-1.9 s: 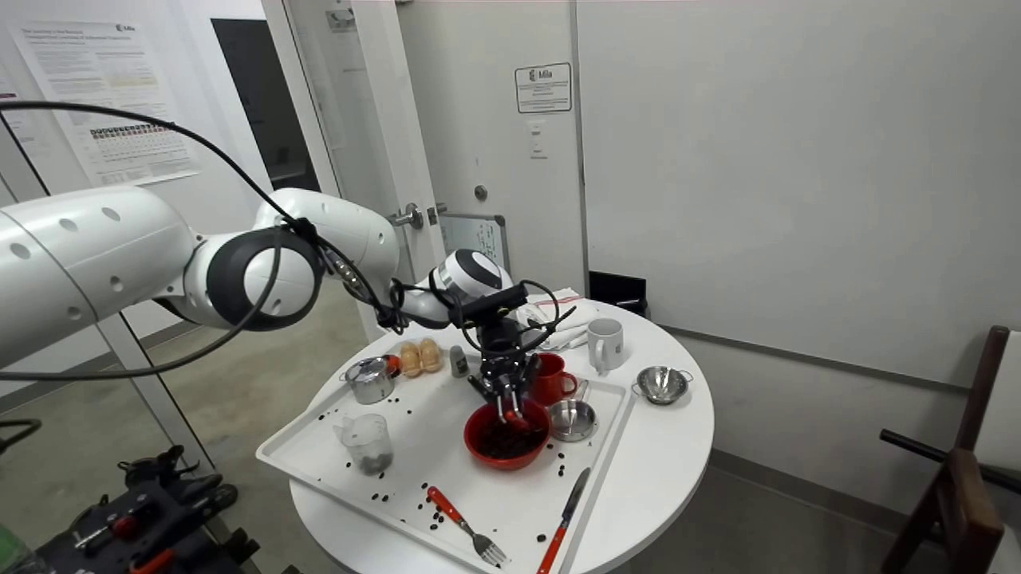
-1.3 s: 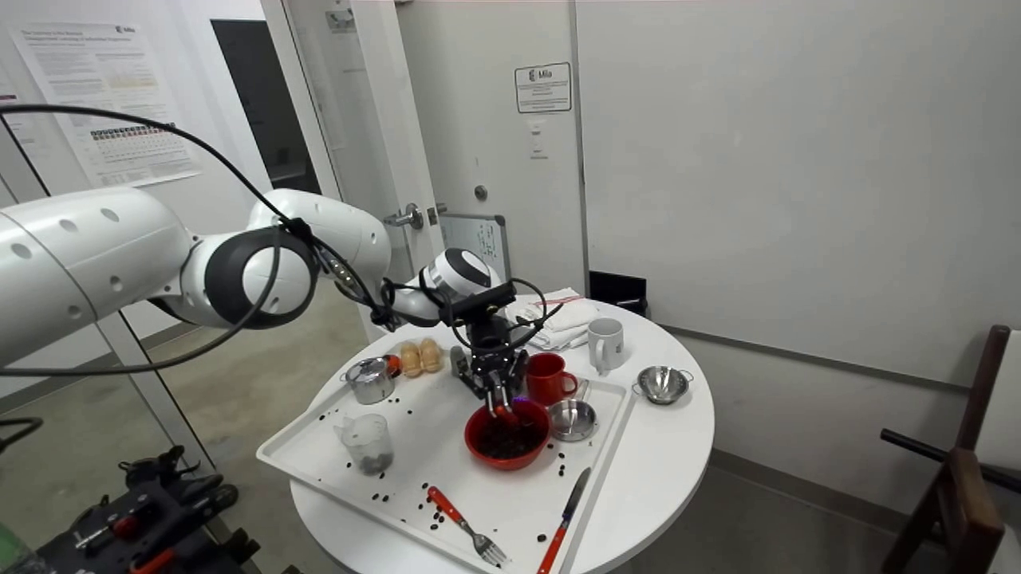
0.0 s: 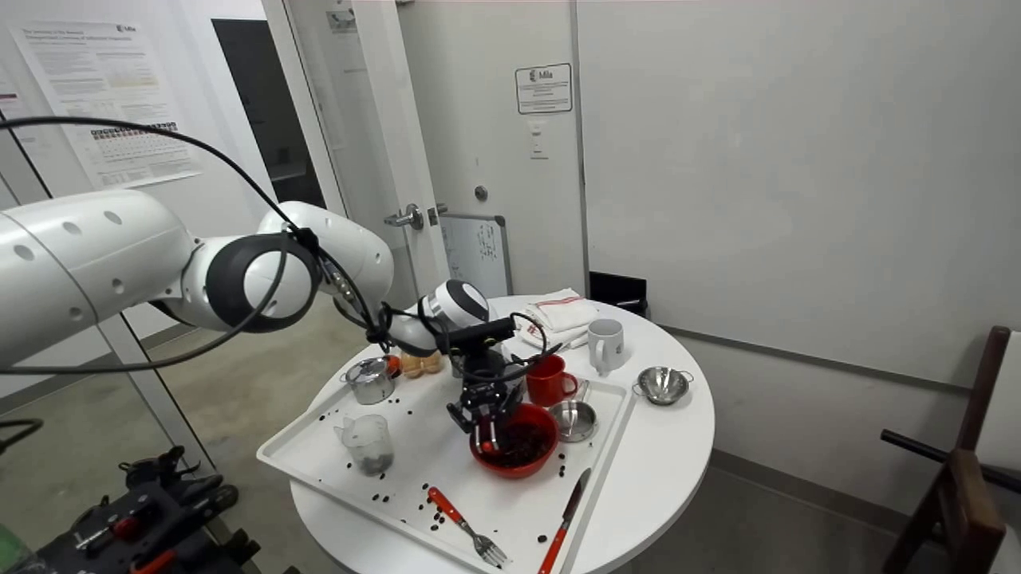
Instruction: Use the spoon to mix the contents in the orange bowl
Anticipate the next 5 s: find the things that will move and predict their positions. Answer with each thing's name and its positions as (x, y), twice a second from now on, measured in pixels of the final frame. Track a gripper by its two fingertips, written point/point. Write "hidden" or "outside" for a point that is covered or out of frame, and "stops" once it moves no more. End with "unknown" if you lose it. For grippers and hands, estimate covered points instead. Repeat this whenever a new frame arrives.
spoon with orange handle: (504, 448) (533, 472) (534, 466) (520, 444) (510, 434) (516, 449) (528, 455) (530, 440) (533, 426) (529, 404) (525, 382)
orange bowl of dark beans: (514, 440) (538, 462) (540, 462) (531, 451) (524, 442) (529, 446) (541, 456) stops
gripper: (496, 444)/(484, 448) (526, 476)/(513, 478) (536, 467)/(523, 469) (509, 432)/(497, 435) (500, 422)/(489, 426) (504, 453)/(492, 456) (516, 452)/(505, 455) (520, 434)/(509, 438) (523, 423)/(513, 428) (522, 389)/(513, 395) (507, 369)/(500, 374)

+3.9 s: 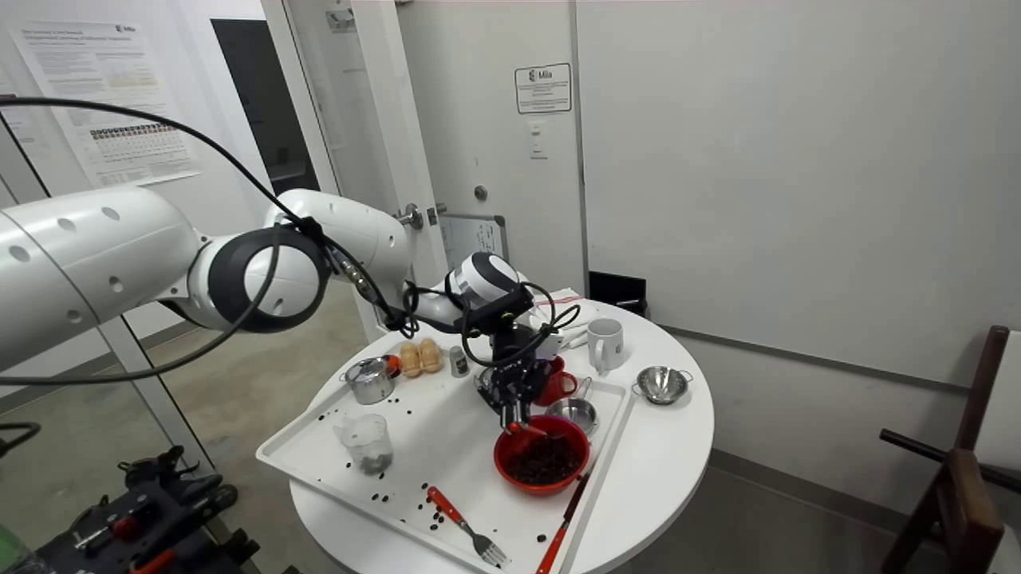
spoon with orange handle: (534, 432) (530, 410) (526, 388) (520, 369) (489, 406) (459, 442) (435, 472) (452, 458) (469, 446) (484, 443) (488, 440)
gripper: (524, 425)/(513, 430) (524, 403)/(514, 408) (513, 367)/(505, 373) (498, 390)/(490, 392) (486, 430)/(478, 428) (421, 501)/(411, 498) (411, 510)/(401, 507) (429, 496)/(419, 494) (452, 479)/(442, 477) (472, 475)/(463, 474) (485, 477)/(465, 474)

